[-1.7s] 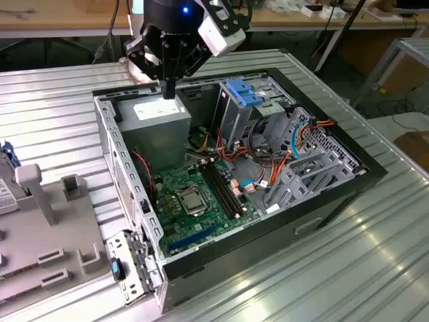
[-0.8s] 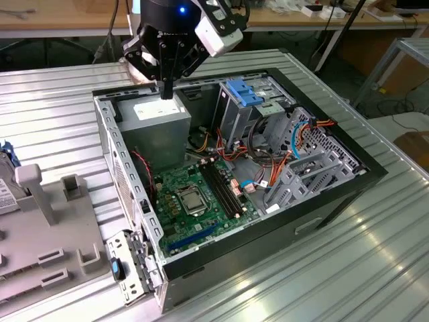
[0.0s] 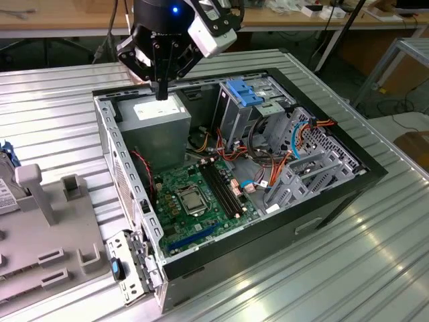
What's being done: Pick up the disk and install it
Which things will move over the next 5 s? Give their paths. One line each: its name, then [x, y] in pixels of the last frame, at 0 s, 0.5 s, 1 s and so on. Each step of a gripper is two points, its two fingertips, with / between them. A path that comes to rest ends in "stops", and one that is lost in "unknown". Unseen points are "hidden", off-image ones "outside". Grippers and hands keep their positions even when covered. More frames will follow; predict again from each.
gripper: [162, 98]/[162, 98] [158, 99]/[158, 99] [152, 100]/[152, 100] [145, 101]/[144, 101] [140, 102]/[139, 102] [135, 102]/[135, 102] [130, 103]/[130, 103] [125, 104]/[125, 104] [118, 105]/[117, 105] [112, 106]/[112, 106] [105, 107]/[105, 107]

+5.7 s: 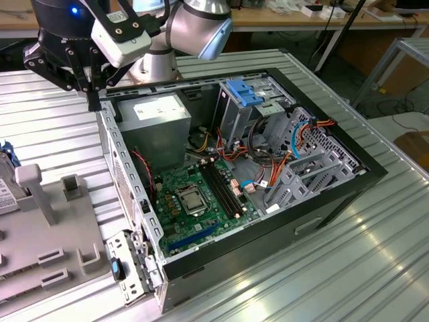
gripper: [96, 109]/[96, 109] [89, 110]/[88, 110] [82, 111]/[81, 112] [75, 113]/[75, 113] [68, 114]/[68, 114] [59, 115]/[59, 115] [50, 117]/[49, 117] [41, 118]/[41, 118] [29, 120]/[28, 121] [9, 124]/[8, 124] outside

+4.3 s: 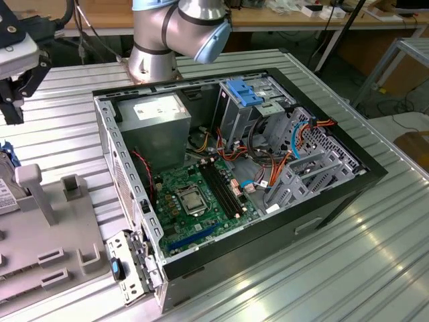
gripper: [16, 123]/[15, 123] [0, 125]/outside outside outside outside outside outside stops

